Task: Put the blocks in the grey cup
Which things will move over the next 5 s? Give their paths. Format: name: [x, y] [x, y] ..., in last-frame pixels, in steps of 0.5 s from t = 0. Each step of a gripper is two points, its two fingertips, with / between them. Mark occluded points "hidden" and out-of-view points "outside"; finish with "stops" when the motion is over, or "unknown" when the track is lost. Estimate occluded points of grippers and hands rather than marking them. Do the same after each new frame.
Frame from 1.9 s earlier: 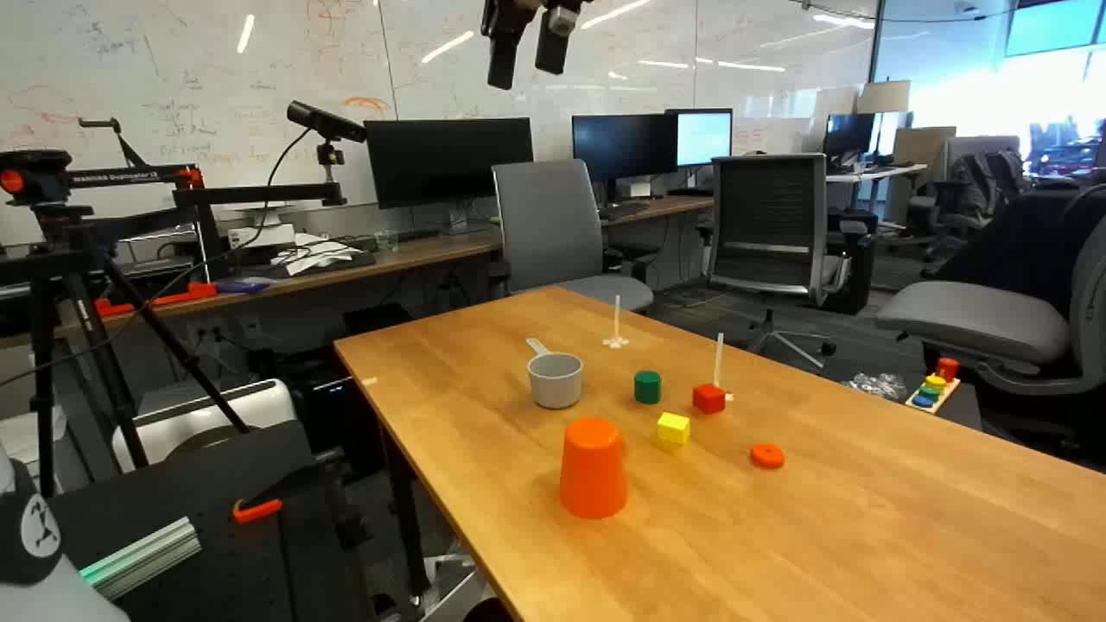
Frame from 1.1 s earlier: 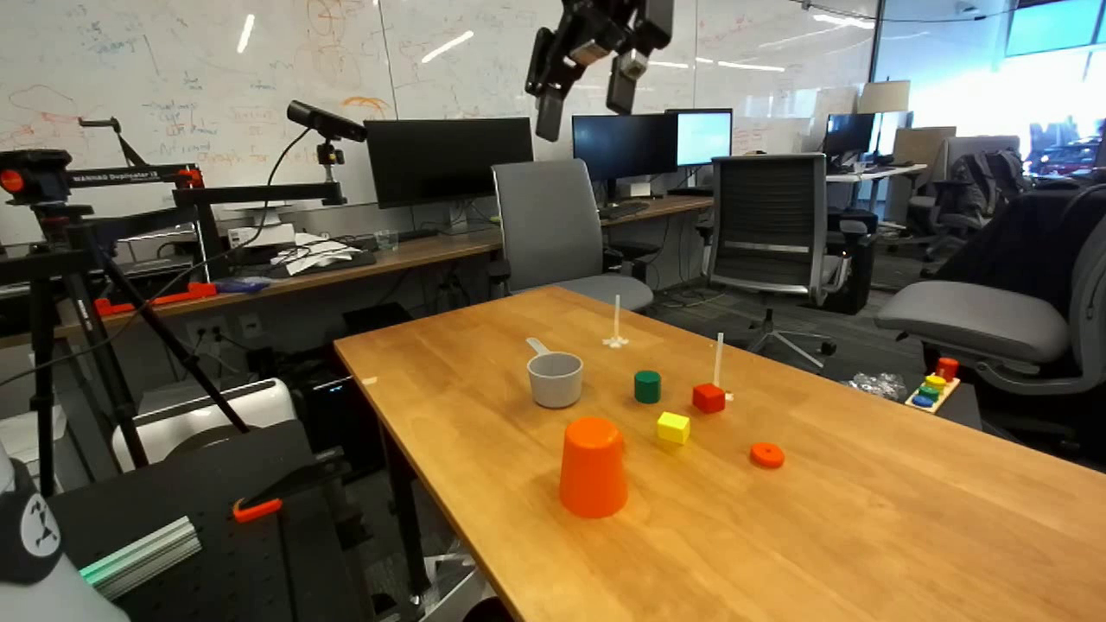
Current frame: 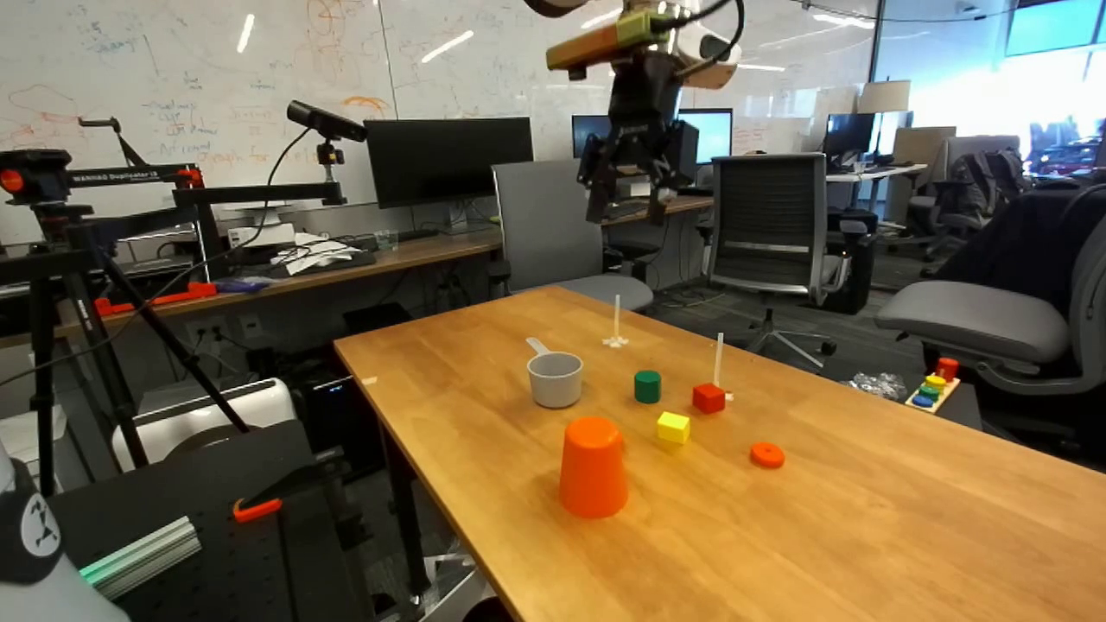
green cylinder block: [646, 387] [646, 387] [646, 387] [646, 387] [646, 387] [646, 387] [650, 372] [630, 326] [582, 284] [554, 306] [561, 344]
gripper: [655, 228]/[598, 225] [678, 334]/[637, 310] [663, 342]/[625, 317] [659, 345]/[623, 320] [678, 375]/[639, 352] [670, 396]/[634, 374] [666, 393]/[650, 382] [658, 327]/[643, 315] [580, 286]/[570, 272] [561, 311]/[553, 296] [564, 329]/[554, 312]

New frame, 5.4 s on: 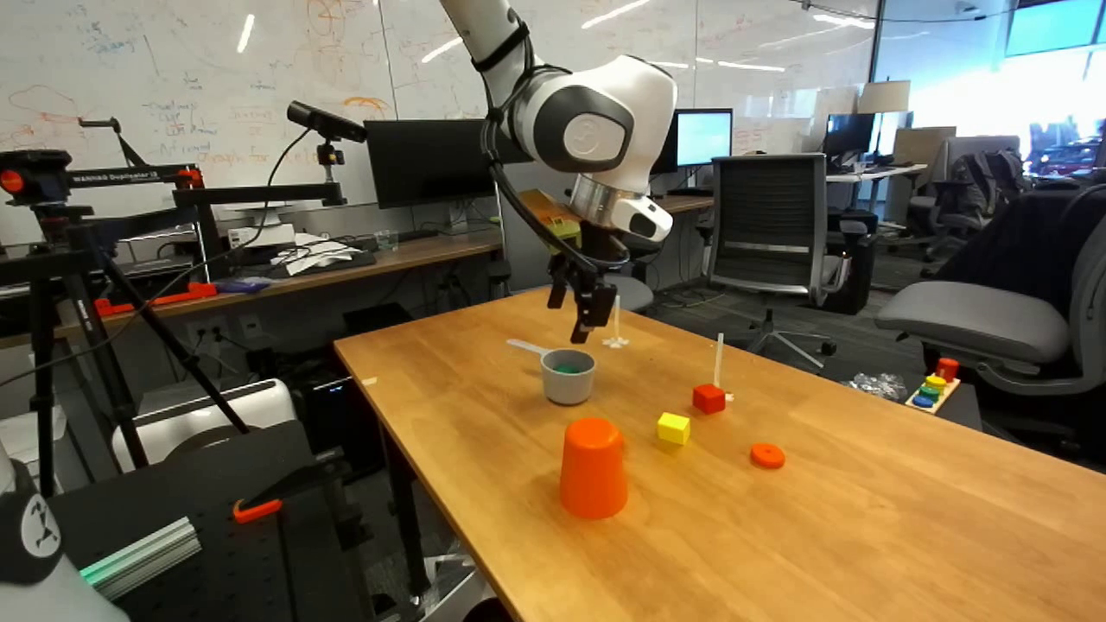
red cube block: [709, 399] [709, 399] [709, 399] [709, 399] [709, 399] [709, 399] [709, 399] [709, 399] [666, 355] [618, 327] [573, 312]
gripper: [576, 342]/[554, 311] [626, 339]/[594, 309] [720, 324]/[674, 301] [731, 376]/[686, 355] [731, 384]/[689, 365] [727, 393]/[689, 373] [725, 400]/[705, 388] [719, 400]/[706, 389] [675, 361]/[665, 350] [623, 313]/[614, 303] [578, 311]/[570, 301]

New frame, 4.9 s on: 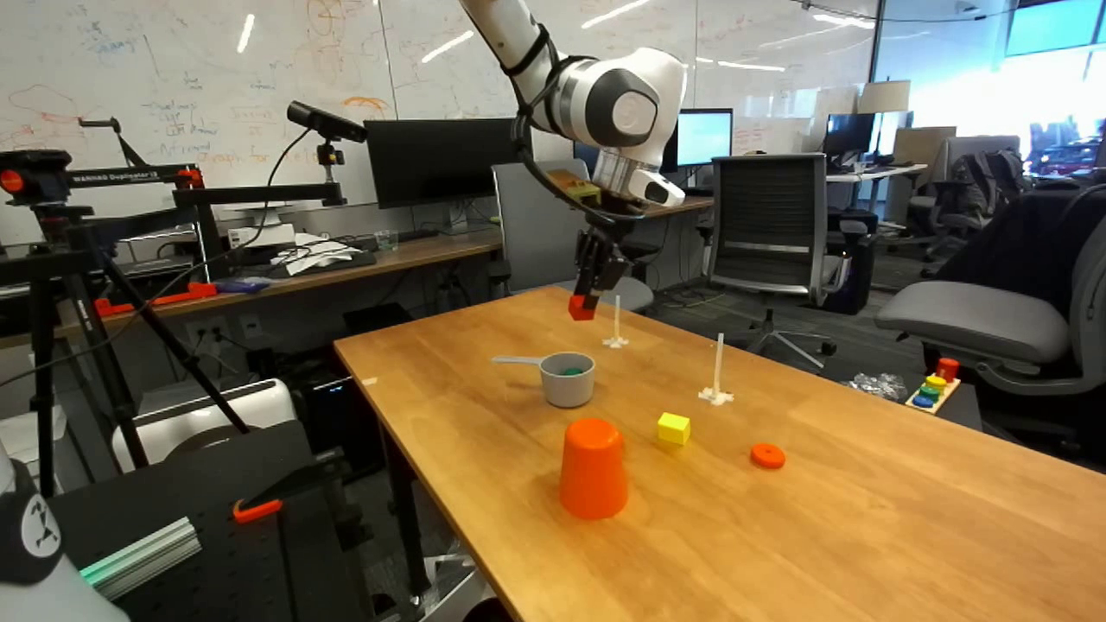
red cube block: [582, 308] [561, 326] [564, 351] [560, 366] stops
yellow cube block: [672, 428] [672, 428] [672, 428] [672, 428] [672, 428] [672, 428] [672, 428] [672, 428] [672, 427] [671, 424] [658, 405]
gripper: [589, 308]/[581, 299] [564, 327]/[556, 317] [579, 348]/[566, 334] [600, 353]/[570, 329] [677, 356]/[630, 343] [702, 372]/[650, 362] [708, 395]/[652, 389] [702, 411]/[644, 407] [695, 431]/[638, 426] [684, 435]/[657, 433] [672, 419]/[648, 416]

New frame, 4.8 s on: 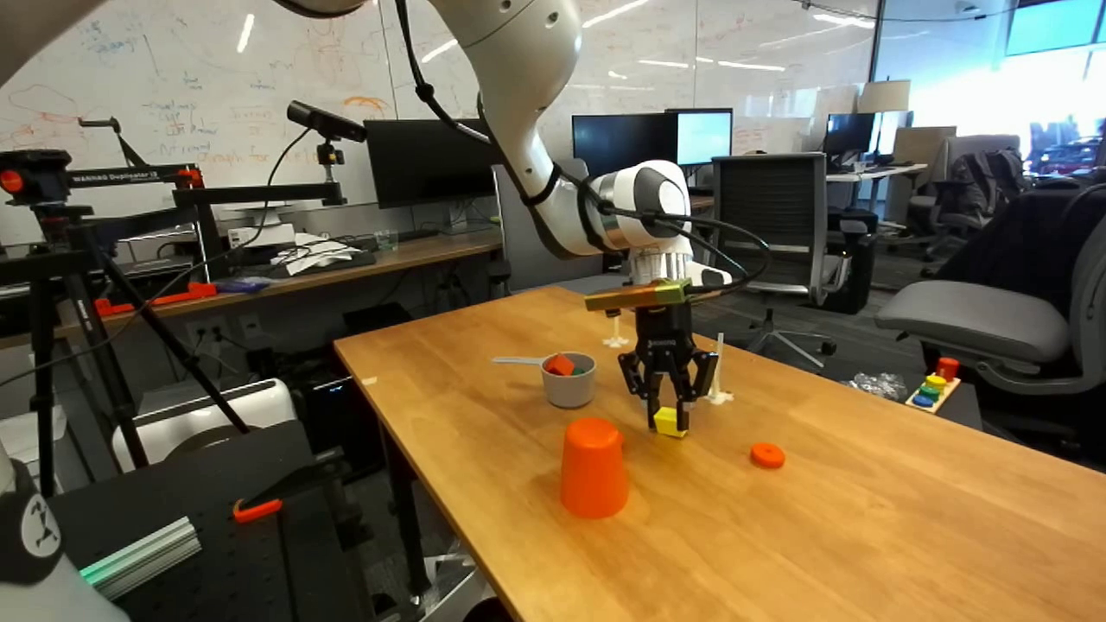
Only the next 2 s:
yellow cube block: [670, 422] [639, 379] [608, 339] [590, 346] [572, 352]
gripper: [683, 431]/[657, 428] [650, 387]/[628, 384] [620, 345]/[598, 344] [591, 355]/[570, 354] [596, 354]/[551, 350]

